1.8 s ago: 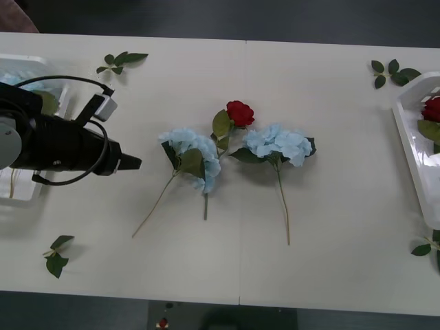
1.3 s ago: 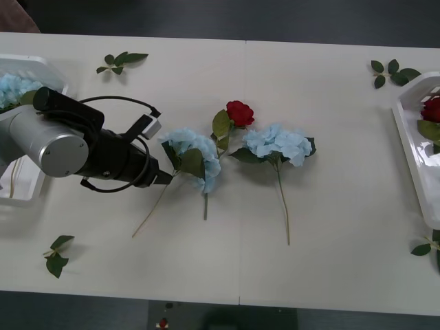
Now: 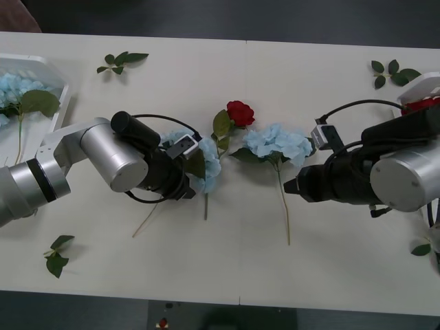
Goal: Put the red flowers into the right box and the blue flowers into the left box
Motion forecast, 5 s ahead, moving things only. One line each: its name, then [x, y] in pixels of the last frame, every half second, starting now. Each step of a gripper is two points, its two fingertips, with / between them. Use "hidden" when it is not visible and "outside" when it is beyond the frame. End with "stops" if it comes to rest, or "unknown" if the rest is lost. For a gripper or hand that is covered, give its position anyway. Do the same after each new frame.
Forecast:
blue hydrangea: [184, 169] [186, 175] [157, 140] [30, 89] [0, 112] [4, 138] [5, 142] stops
blue hydrangea: [277, 164] [277, 164] [277, 164] [277, 164] [277, 164] [278, 162] [286, 134] [280, 77] [264, 29] [248, 10] [244, 5]
left gripper: [195, 195]/[162, 183] [179, 189]/[171, 185] [147, 147]/[143, 145] outside outside outside [41, 91]/[37, 92] [78, 78]/[74, 80] [98, 71]/[100, 54] [146, 69]/[150, 41] [263, 61]/[258, 63]
right gripper: [284, 187]/[297, 186] [264, 189]/[289, 186] [256, 186]/[290, 183] [256, 185]/[290, 182] [270, 185]/[284, 184] [277, 183]/[282, 183] [291, 160]/[294, 160] [274, 100]/[277, 102] [251, 48]/[254, 51] [236, 28]/[240, 30] [232, 21]/[236, 24]

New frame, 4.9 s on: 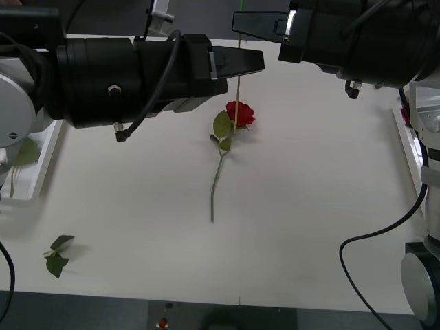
blue hydrangea: [245, 6] [241, 5] [237, 4] [208, 3] [75, 29] hidden hidden hidden [65, 126] stops
left gripper: [263, 60]/[258, 62] [260, 66]/[255, 68] [256, 72]/[252, 74] [230, 65]/[226, 67] [97, 65]/[94, 67] outside outside outside outside outside outside
right gripper: [232, 21]/[236, 24] [229, 22]/[235, 25] [226, 23]/[233, 26] [223, 23]/[233, 27] [239, 41]/[249, 45] [286, 81]/[296, 80] [329, 113]/[337, 99] [361, 137]/[366, 105] [393, 161]/[395, 110] [410, 161]/[409, 112] [419, 162]/[418, 114]

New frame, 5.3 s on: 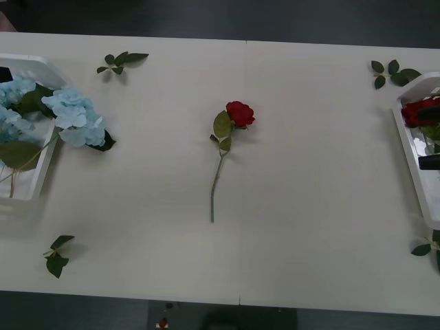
left gripper: [12, 74]/[7, 76] [86, 95]/[77, 97] [160, 116]/[147, 119] [230, 143]/[209, 143] [248, 152]/[213, 151] [245, 162]/[208, 157] [243, 169]/[207, 161] [241, 176]/[205, 164] [238, 177]/[204, 165] [232, 173]/[208, 164] [223, 168]/[214, 164]

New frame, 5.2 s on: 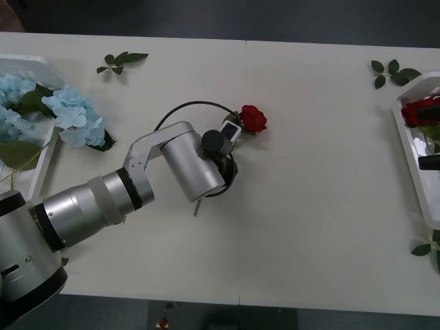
red rose: [231, 146] [264, 76] [297, 7] [332, 3] [333, 8] [331, 8] [327, 8] [320, 6] [319, 6] [340, 6] [397, 7]
left gripper: [220, 167]/[217, 165] [261, 91]/[257, 91] [302, 15]/[298, 16] [337, 8]/[332, 10] [340, 21]/[335, 23] [338, 20]/[333, 22] [333, 19]/[328, 21] [326, 17]/[321, 19] [339, 8]/[310, 17] [339, 2]/[296, 17] [287, 29]/[261, 39]
right gripper: [419, 162]/[418, 114] [418, 163]/[418, 114] [418, 163]/[417, 114] [414, 155]/[404, 121] [418, 117]/[397, 116] [392, 78]/[377, 95] [347, 69]/[346, 83] [335, 72]/[337, 76] [333, 72]/[335, 74] [351, 72]/[354, 74] [379, 72]/[382, 74]

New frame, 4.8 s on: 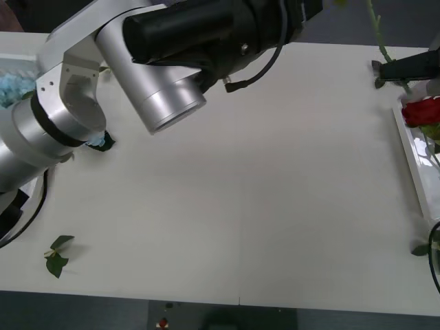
red rose: [370, 7] [437, 7] hidden hidden hidden hidden hidden hidden hidden hidden hidden
left gripper: [321, 4]/[285, 19] [235, 65]/[223, 69] [200, 96]/[189, 91] [169, 112]/[146, 80] [169, 126]/[149, 91] stops

